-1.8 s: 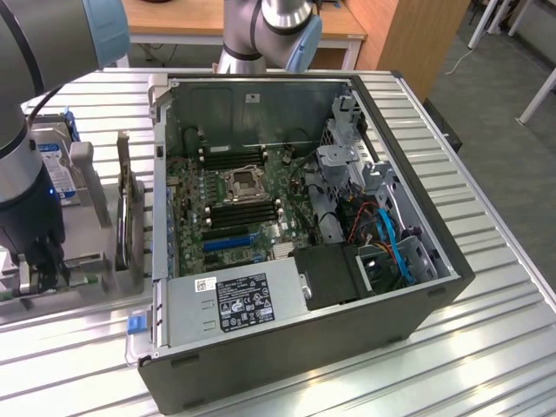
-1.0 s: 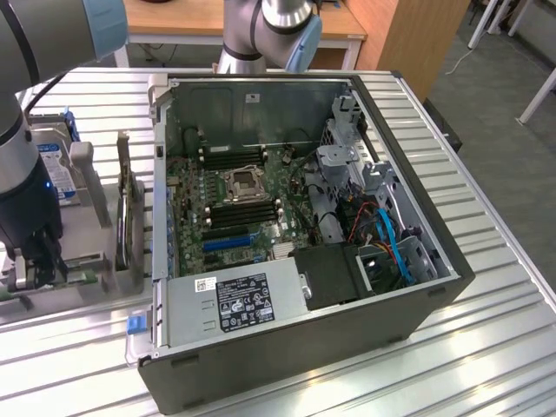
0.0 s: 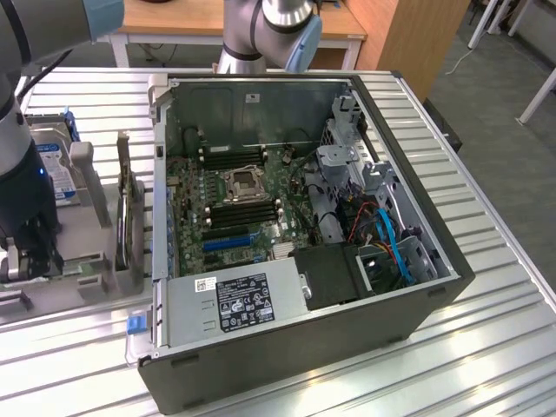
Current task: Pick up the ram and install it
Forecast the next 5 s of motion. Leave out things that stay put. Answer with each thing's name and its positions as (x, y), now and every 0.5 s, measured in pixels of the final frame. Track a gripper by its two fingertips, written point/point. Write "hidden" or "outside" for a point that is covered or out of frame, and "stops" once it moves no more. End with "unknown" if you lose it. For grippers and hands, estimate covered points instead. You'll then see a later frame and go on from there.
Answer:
green RAM stick: (41, 278) (38, 273) (35, 268) (32, 263) (30, 258) (27, 252) (24, 246) (21, 240) (18, 234) (16, 226) (12, 216)
black robot gripper: (40, 275)/(41, 271) (36, 270)/(37, 266) (34, 265)/(35, 260) (34, 259)/(35, 255) (35, 254)/(35, 250) (33, 249)/(34, 244) (30, 243)/(31, 238) (27, 237)/(28, 232) (23, 231)/(25, 227) (19, 223)/(20, 218) (13, 213)/(15, 209)

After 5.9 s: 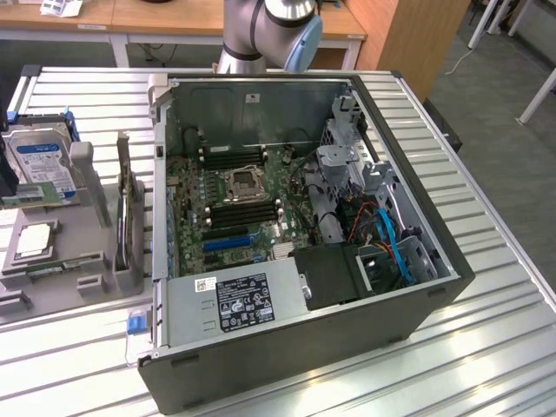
green RAM stick: (7, 199) (5, 191) (4, 186) (4, 183) (4, 182) (5, 182) (6, 182) (8, 181) (12, 181) (17, 181) (25, 180)
black robot gripper: (4, 195)/(5, 191) (1, 189)/(3, 184) (0, 183)/(1, 179) (0, 180)/(1, 176) (0, 179)/(1, 175) (2, 179)/(4, 174) (5, 178)/(6, 174) (9, 178)/(10, 174) (18, 177)/(20, 173) (28, 176)/(30, 172) (39, 175)/(41, 171)

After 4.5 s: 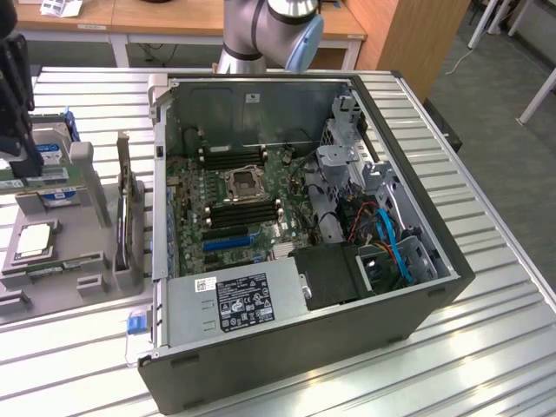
green RAM stick: (17, 181) (25, 180) (35, 179) (47, 178) (58, 177) (70, 176) (82, 175) (94, 174) (107, 173) (121, 171) (135, 170)
black robot gripper: (28, 176)/(30, 172) (39, 175)/(41, 171) (51, 174)/(53, 170) (63, 173)/(65, 169) (75, 172)/(77, 168) (88, 171)/(89, 167) (100, 170)/(101, 166) (112, 169)/(113, 165) (125, 168)/(126, 164) (139, 167)/(140, 163) (153, 166)/(154, 162)

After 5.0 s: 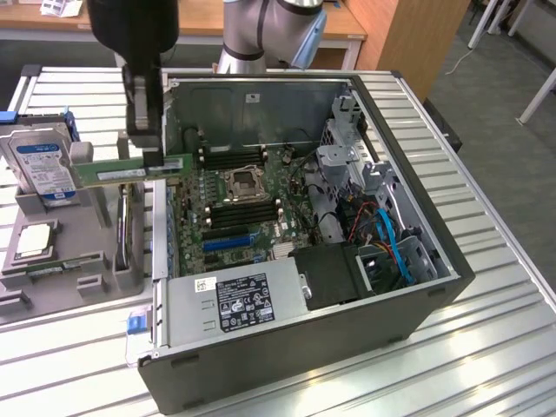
green RAM stick: (135, 170) (149, 169) (163, 168) (176, 166) (189, 165) (202, 163) (214, 162) (226, 161) (235, 161) (245, 160) (255, 159)
black robot gripper: (153, 166)/(154, 162) (167, 165)/(167, 160) (180, 164)/(181, 159) (195, 162)/(195, 158) (209, 161)/(209, 157) (222, 160)/(222, 155) (234, 159)/(234, 154) (245, 158)/(245, 154) (255, 157)/(255, 153) (265, 157)/(264, 153) (275, 156)/(274, 152)

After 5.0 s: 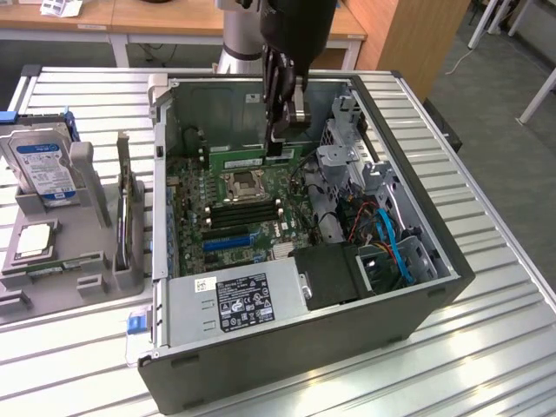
green RAM stick: (255, 159) (255, 162) (255, 164) (254, 170) (254, 175) (254, 178) (253, 177) (251, 169) (250, 162) (248, 156) (247, 153)
black robot gripper: (275, 156)/(274, 152) (274, 159)/(273, 155) (274, 162)/(273, 157) (273, 167)/(272, 162) (272, 172)/(271, 167) (272, 174)/(271, 170) (271, 174)/(270, 169) (269, 166)/(268, 162) (267, 159)/(266, 155) (265, 154)/(264, 149) (264, 150)/(263, 146)

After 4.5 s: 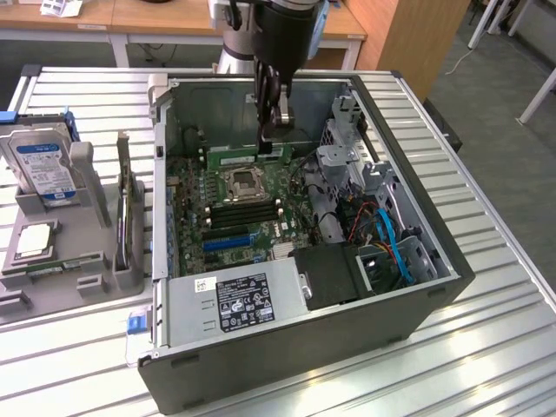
green RAM stick: (248, 156) (247, 153) (246, 149) (245, 144) (245, 147) (244, 149) (244, 152) (243, 155) stops
black robot gripper: (265, 154)/(264, 149) (264, 150)/(263, 146) (263, 146)/(262, 142) (261, 142)/(261, 137) (261, 144)/(260, 140) (260, 147)/(260, 142) (260, 149)/(259, 145) (260, 152)/(259, 148) stops

